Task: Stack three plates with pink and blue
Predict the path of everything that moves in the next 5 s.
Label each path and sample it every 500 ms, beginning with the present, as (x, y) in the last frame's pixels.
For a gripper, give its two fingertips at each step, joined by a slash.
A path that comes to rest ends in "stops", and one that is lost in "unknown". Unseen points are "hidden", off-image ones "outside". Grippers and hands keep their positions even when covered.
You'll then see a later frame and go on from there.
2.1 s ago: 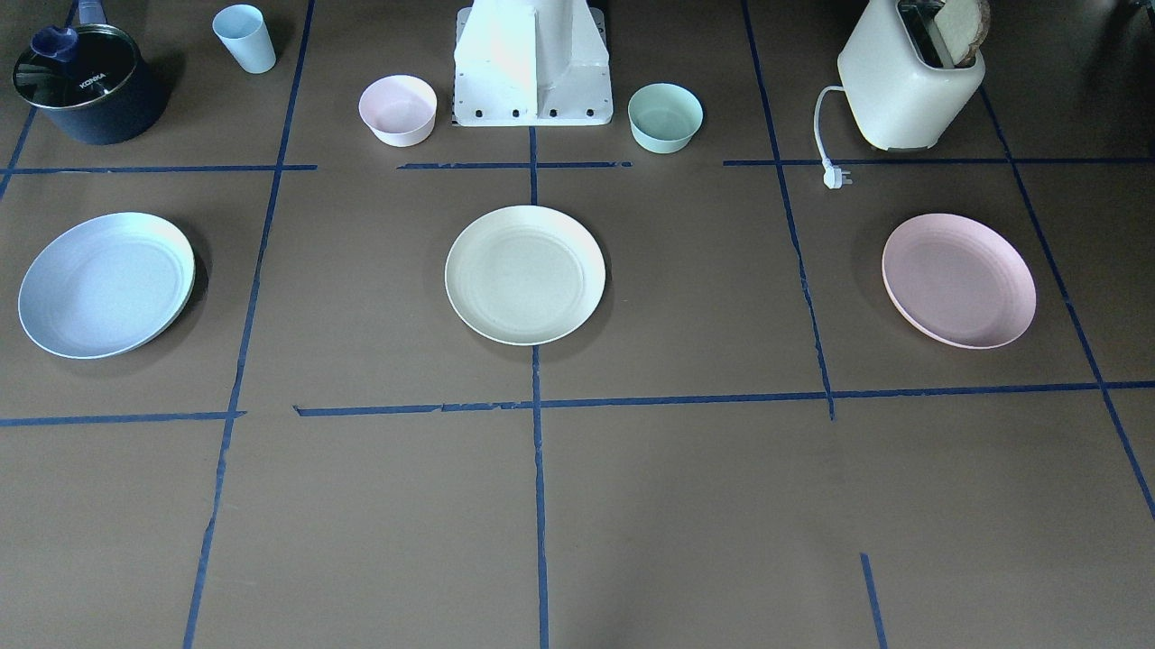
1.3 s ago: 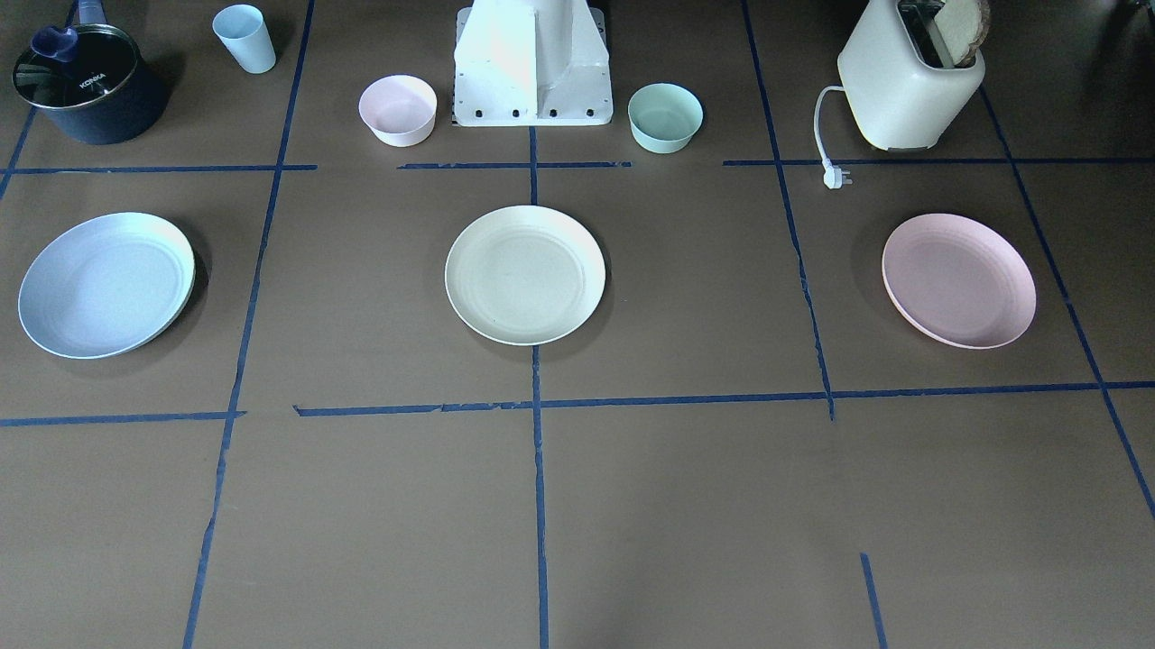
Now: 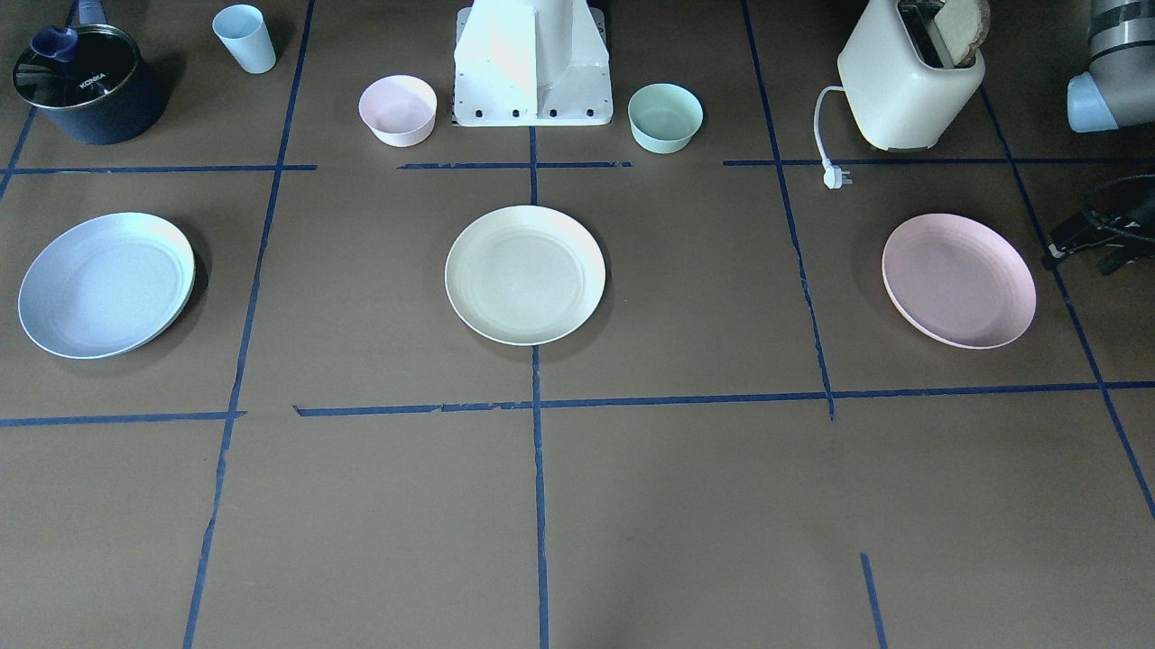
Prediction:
pink plate: (958, 279) (958, 279) (941, 282) (886, 289) (785, 293) (613, 289) (525, 276) stops
robot's left gripper: (1102, 272)/(1048, 267) (1046, 286)/(996, 282) (1006, 289)/(993, 288) (961, 281)/(959, 281) (871, 290)/(868, 289) (676, 290)/(673, 290) (600, 274)/(597, 273) (596, 267)/(593, 267) (613, 259)/(586, 256) (726, 283)/(670, 272) (966, 290)/(896, 271)

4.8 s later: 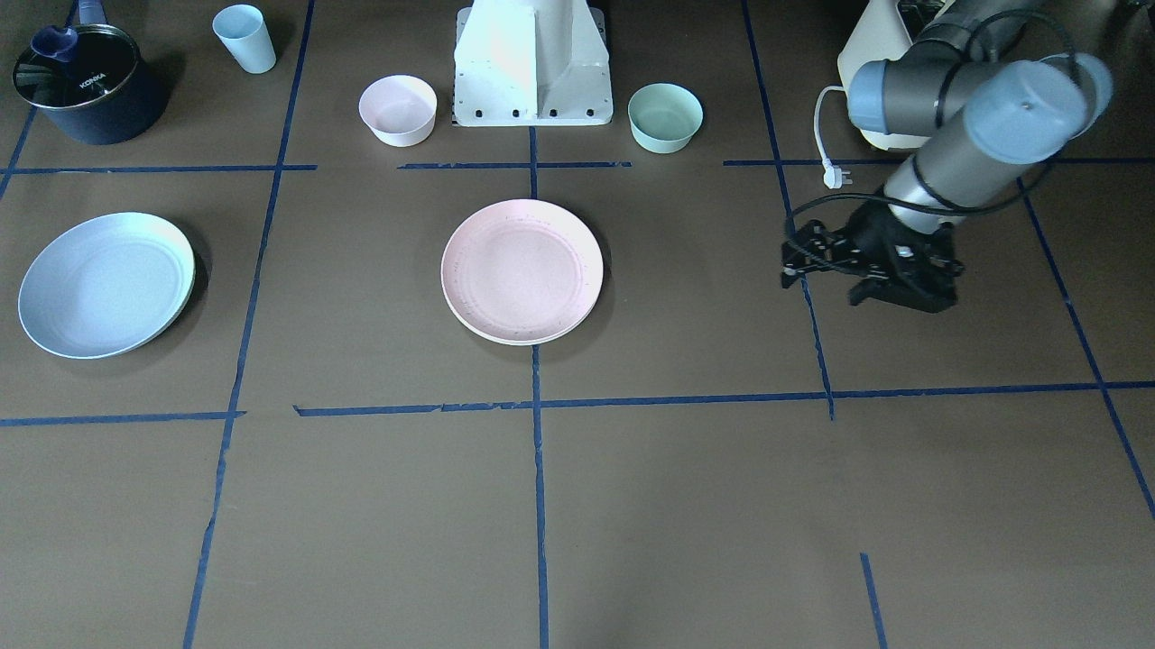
robot's left gripper: (844, 301)/(781, 285) (1117, 250)/(1042, 234) outside outside stops

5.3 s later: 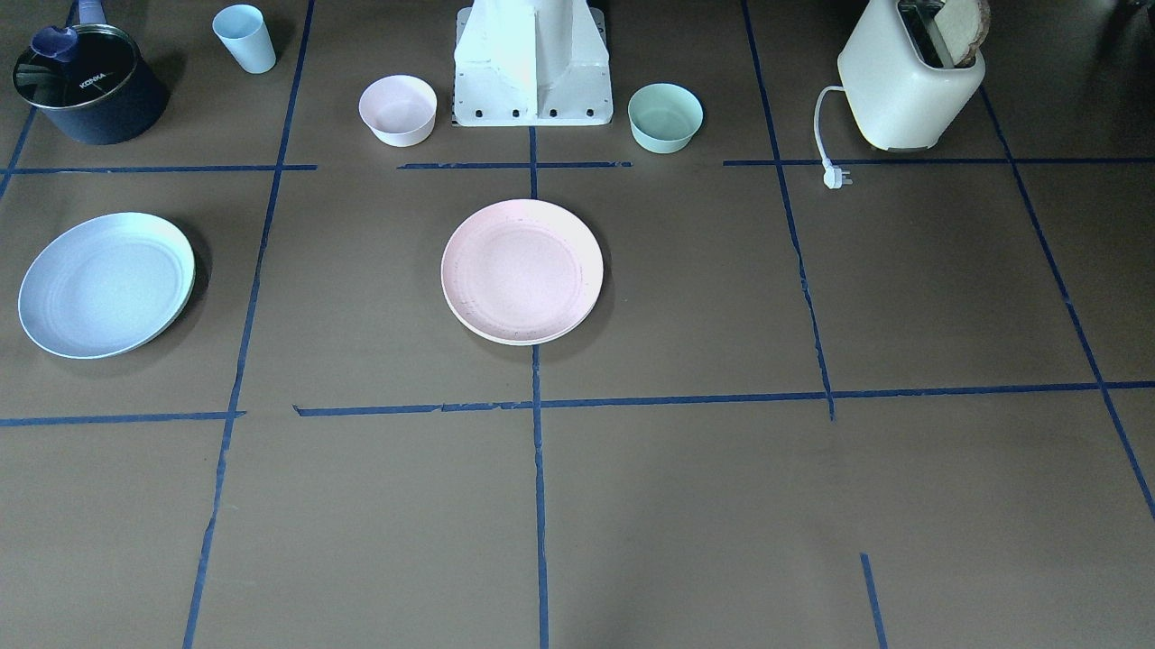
light blue plate: (106, 285) (106, 285) (106, 285) (115, 287) (160, 297) (204, 308) (283, 299) (379, 280) (475, 261) (519, 256) (520, 261)
robot's right gripper: outside (32, 272)/outside (64, 285)/(14, 293) (59, 292)/(42, 295) (66, 287)/(61, 288) (111, 300)/(109, 300) (253, 294)/(250, 295) (403, 255)/(400, 255) (449, 237)/(446, 237) (451, 246)/(426, 245) (427, 260)/(367, 256)

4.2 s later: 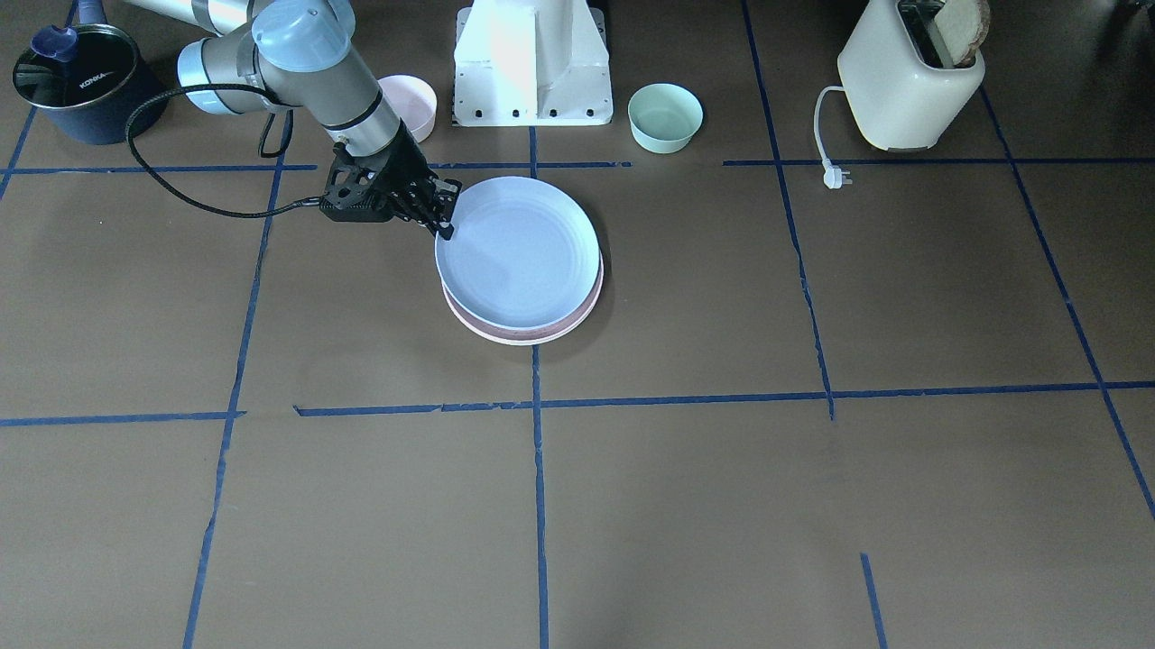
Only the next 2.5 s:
robot's right gripper: (450, 238)/(447, 238) (446, 253)/(403, 250) (385, 273)/(320, 270) (167, 298)/(88, 308) outside outside

